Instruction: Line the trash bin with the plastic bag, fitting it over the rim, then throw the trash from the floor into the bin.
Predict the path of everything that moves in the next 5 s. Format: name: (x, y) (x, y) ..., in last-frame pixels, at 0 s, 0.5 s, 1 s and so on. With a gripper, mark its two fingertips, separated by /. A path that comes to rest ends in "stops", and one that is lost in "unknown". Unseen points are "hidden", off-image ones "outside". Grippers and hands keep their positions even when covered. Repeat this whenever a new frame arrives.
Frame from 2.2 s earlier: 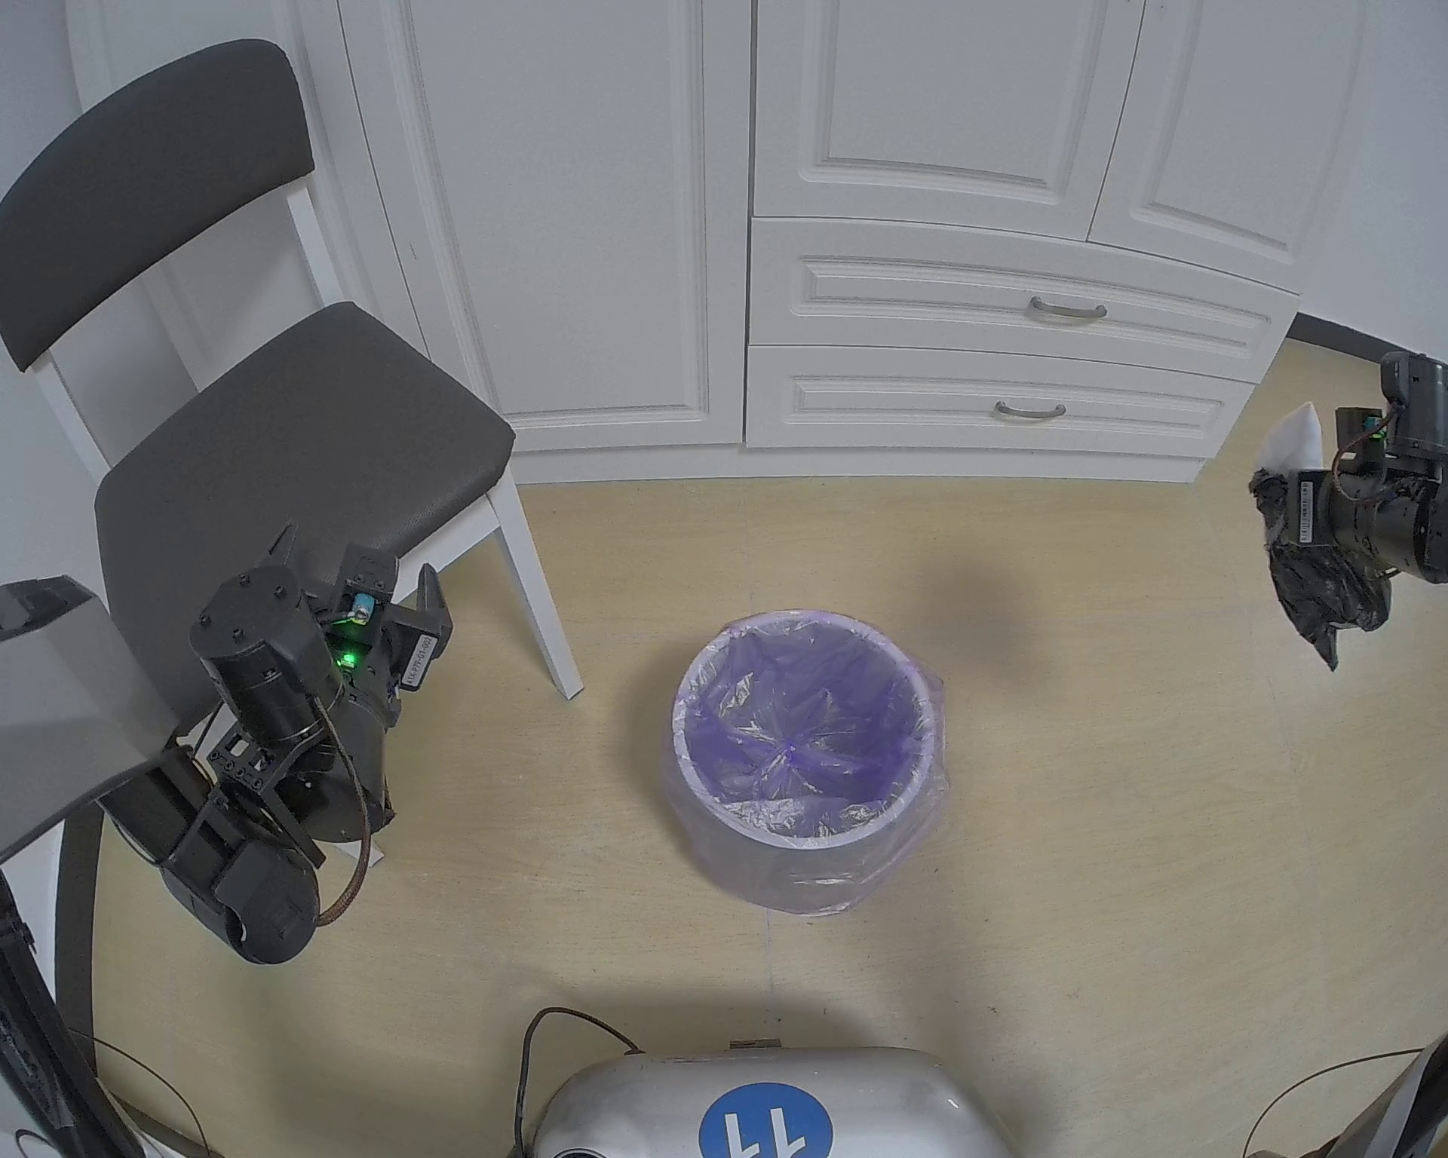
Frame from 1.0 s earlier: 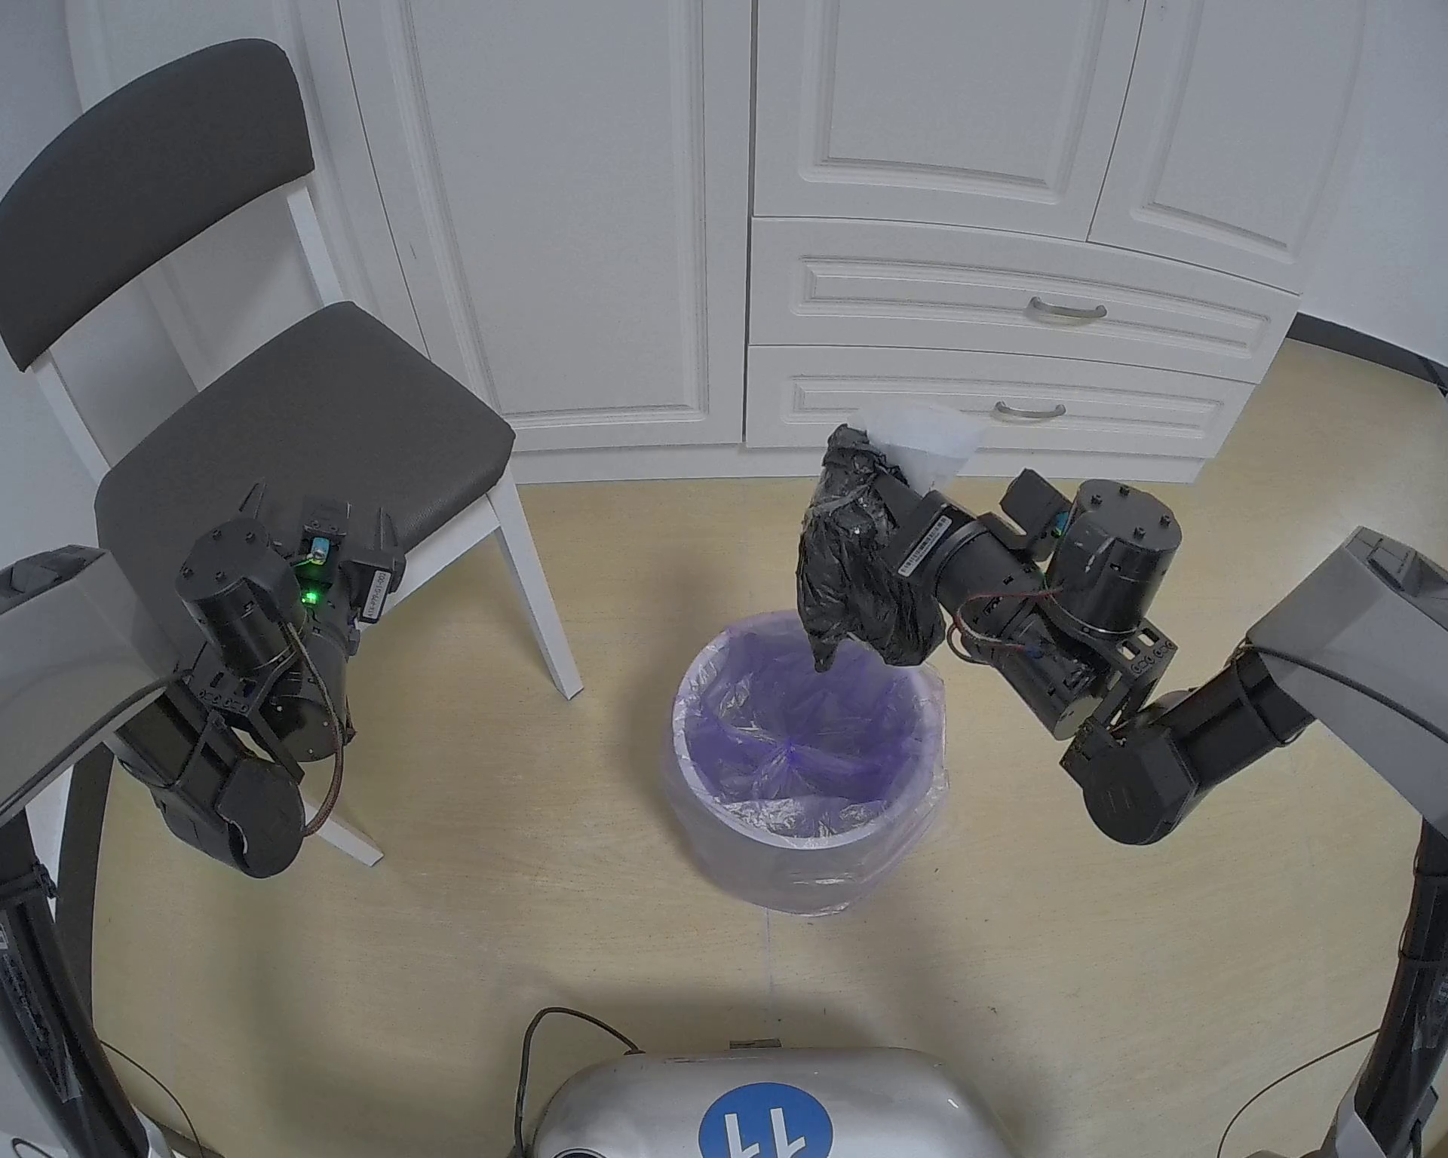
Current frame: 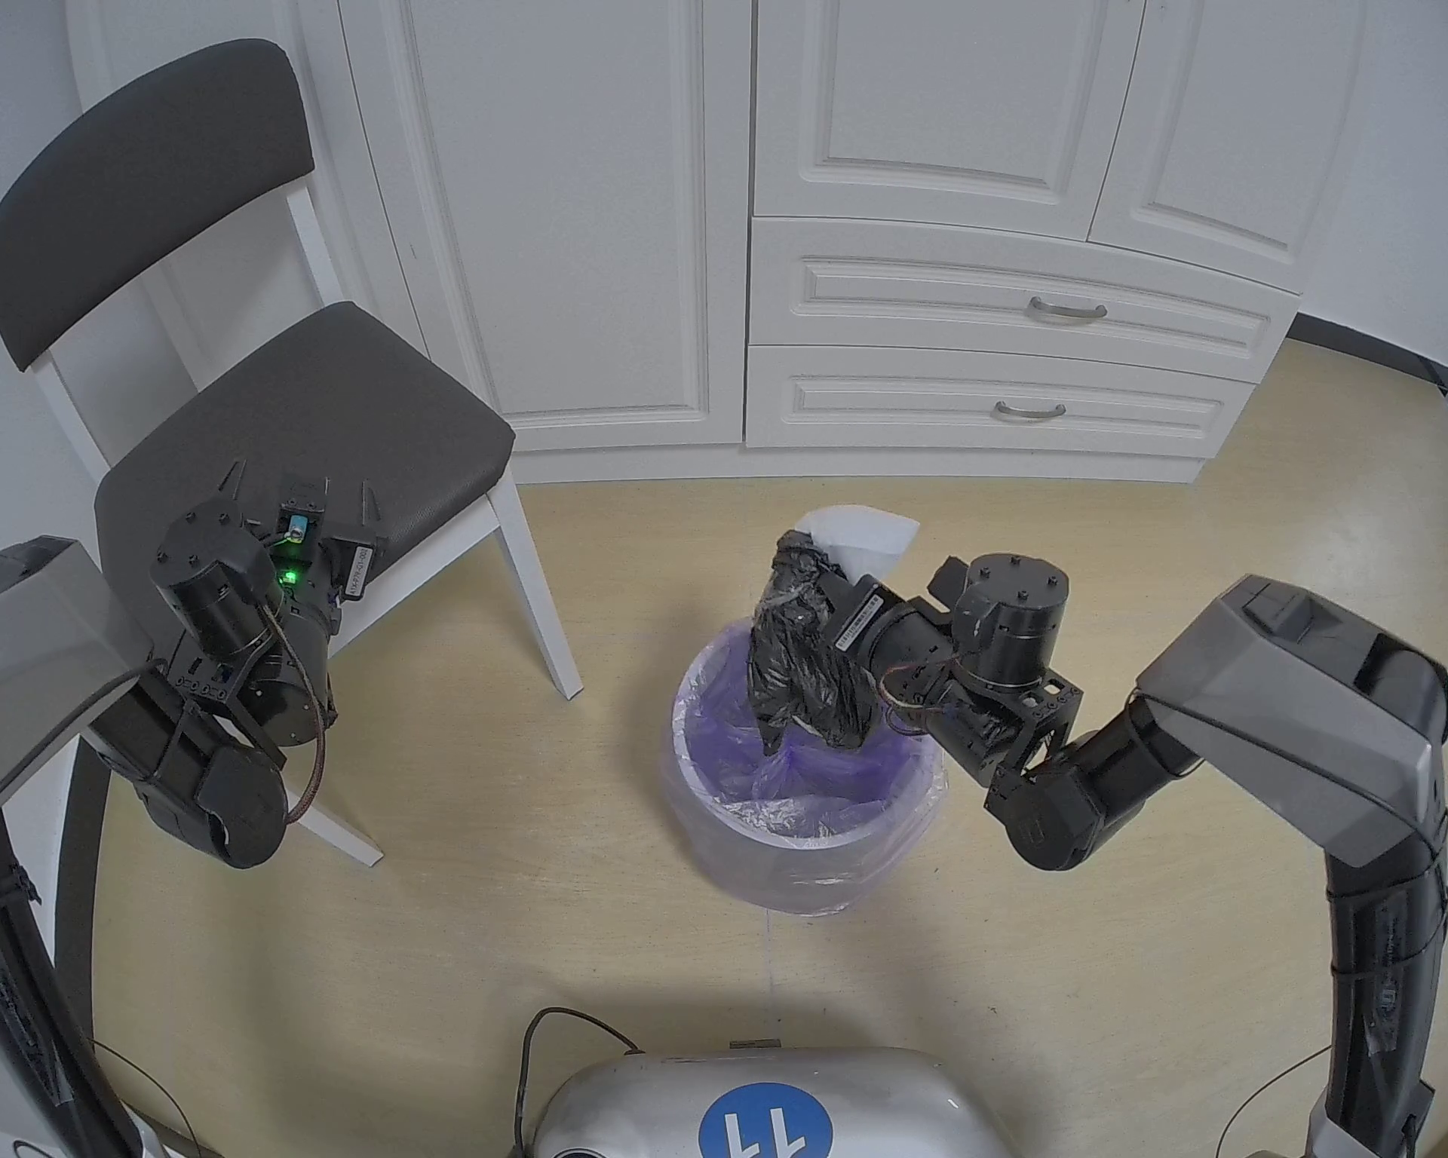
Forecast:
crumpled black plastic bag: (812, 645) (808, 745) (793, 748) (798, 772) (794, 767) stops
white plastic packet: (853, 552) (825, 673) (814, 675) (811, 707) stops
robot's left gripper: (248, 472)/(365, 496) (256, 479)/(373, 505) (260, 485)/(376, 512) (263, 490)/(379, 518) (265, 492)/(380, 520) (264, 492)/(380, 521) (279, 503)/(401, 530) (255, 496)/(383, 519) (253, 494)/(379, 516) (268, 502)/(397, 511) (245, 512)/(378, 516)
robot's right gripper: (825, 582)/(831, 586) (810, 741)/(817, 743) (794, 688)/(799, 691) (797, 735)/(803, 737) (791, 724)/(809, 730) (760, 698)/(836, 727) (804, 666)/(894, 679) (943, 637)/(1029, 647) (945, 688)/(1022, 705) (914, 749)/(988, 770) (947, 717)/(1020, 743)

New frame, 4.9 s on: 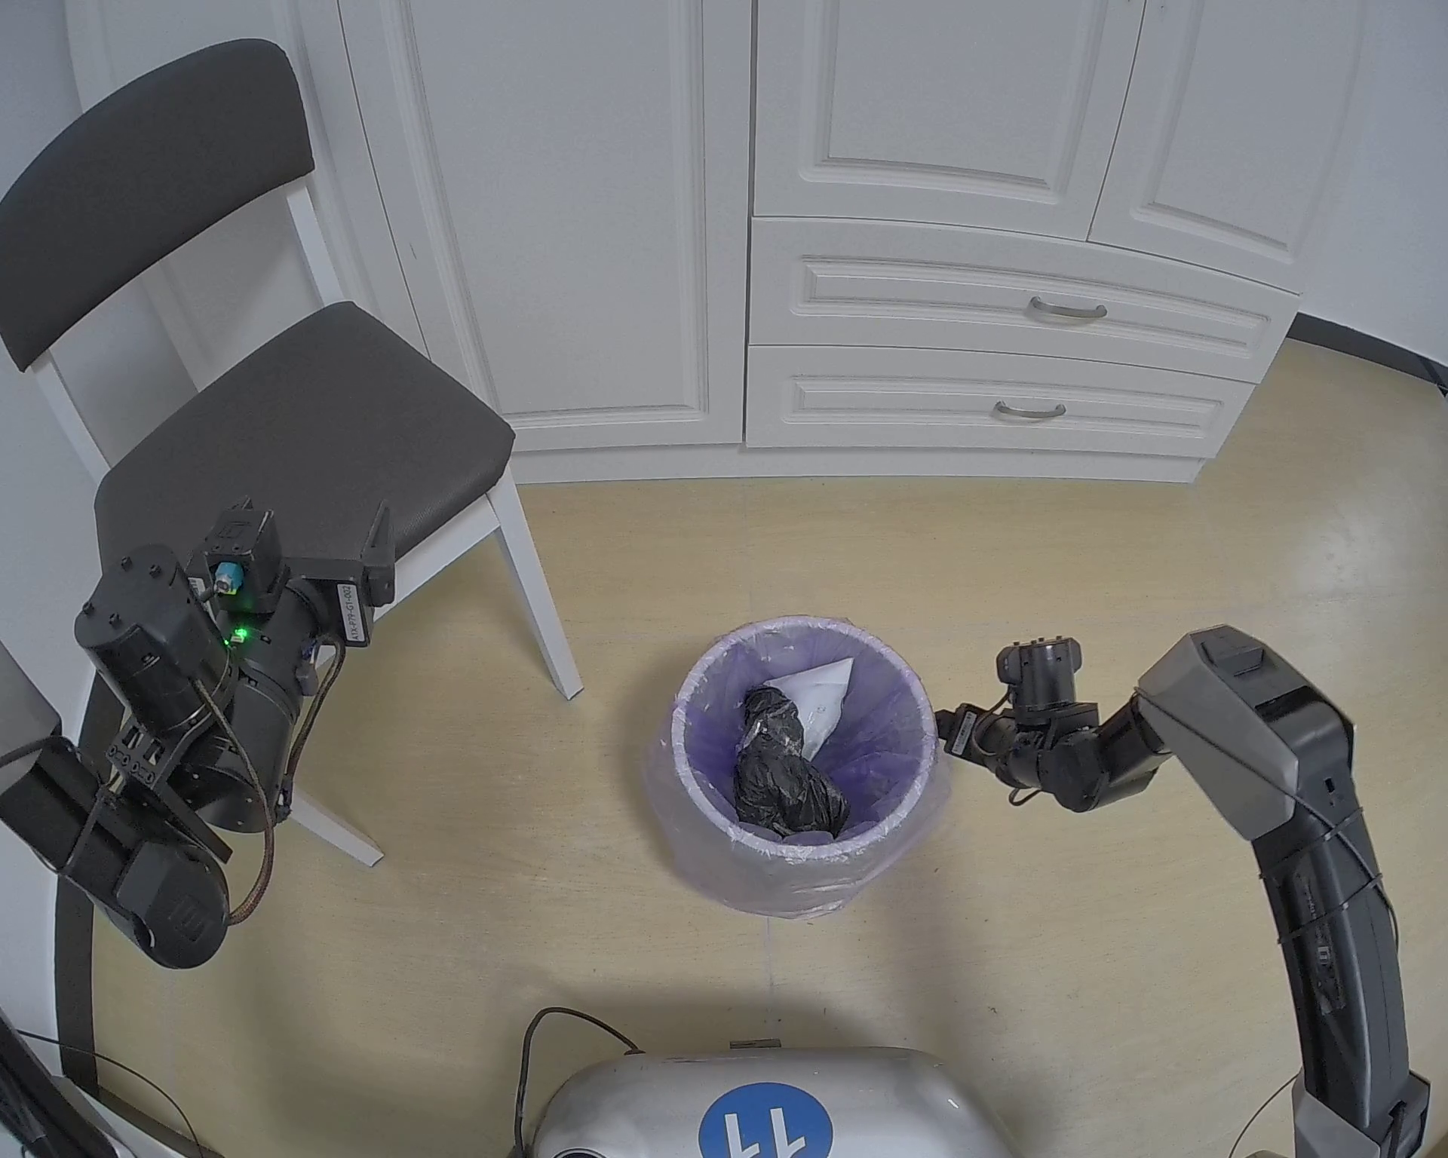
robot's left gripper: (252, 512)/(385, 516) (208, 526)/(341, 520) (76, 547)/(197, 523) outside/(43, 656) outside outside outside outside/(41, 927) (21, 951)/(116, 984) (38, 957)/(141, 1004) (39, 957)/(143, 1005)
robot's right gripper: (932, 723)/(1004, 750) (1065, 651)/(1142, 676) (1295, 531)/(1362, 568) outside outside outside outside (1445, 894)/outside (1374, 958)/(1445, 914) (1361, 972)/(1435, 918) (1354, 979)/(1441, 910)

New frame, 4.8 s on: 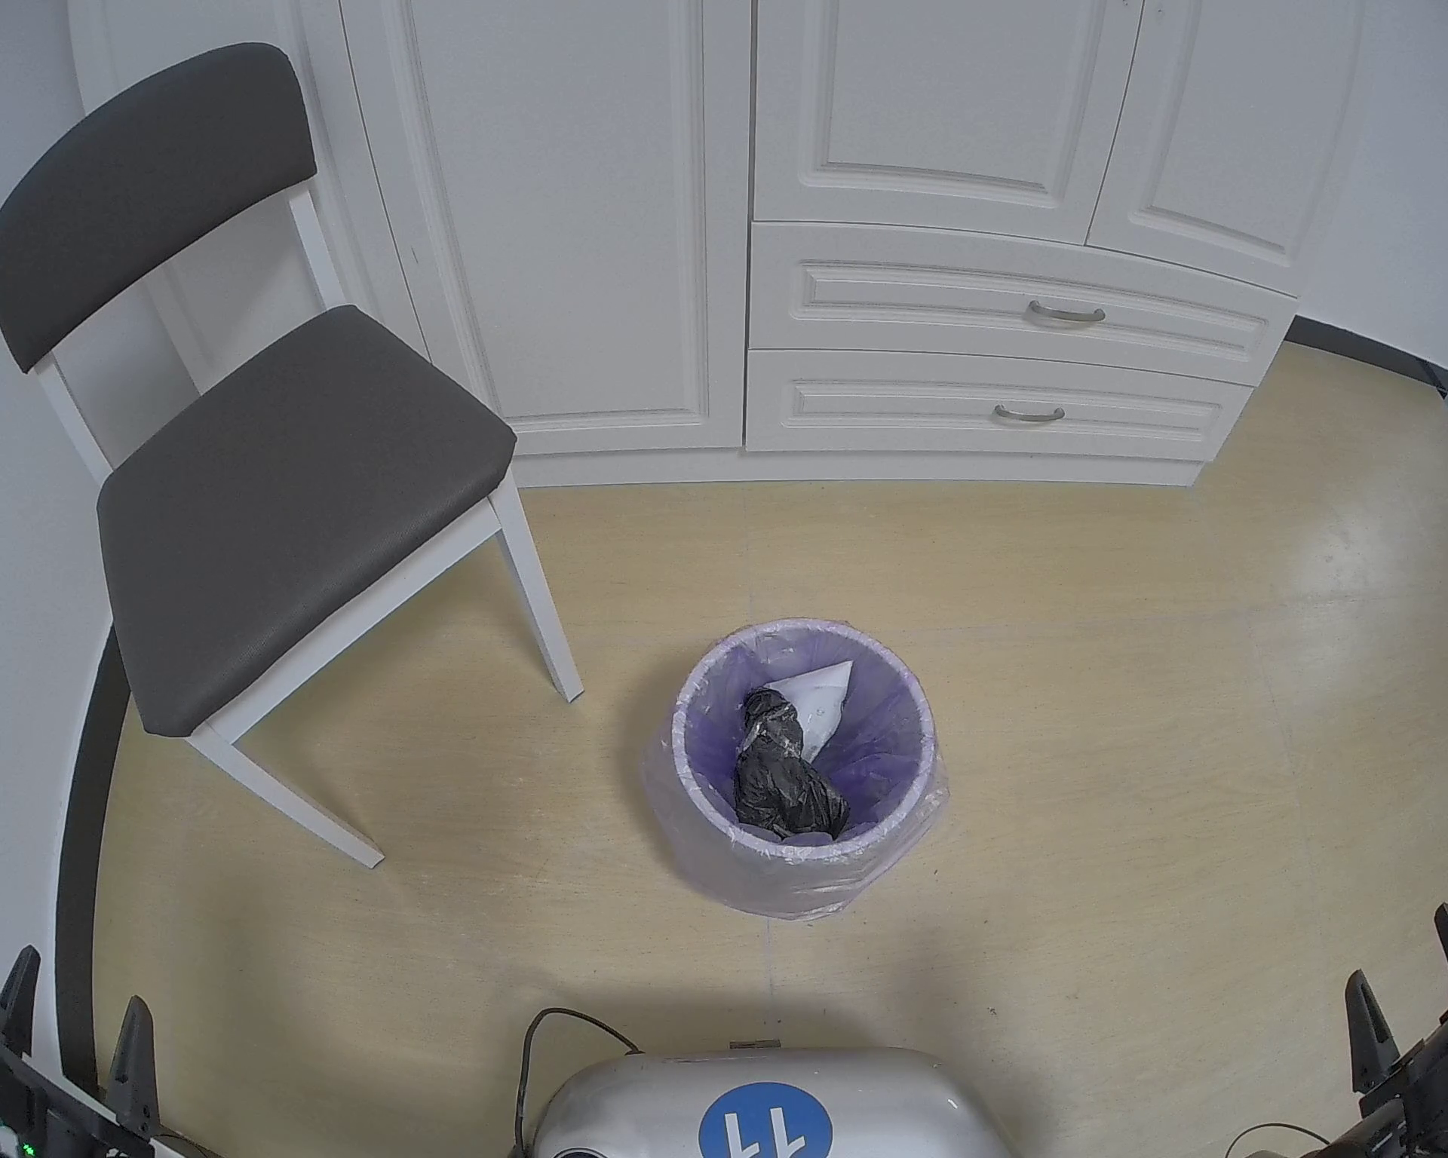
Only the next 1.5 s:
robot's left gripper: (39, 957)/(142, 1005) (39, 958)/(143, 1005) (67, 977)/(171, 1030) (64, 974)/(169, 1028)

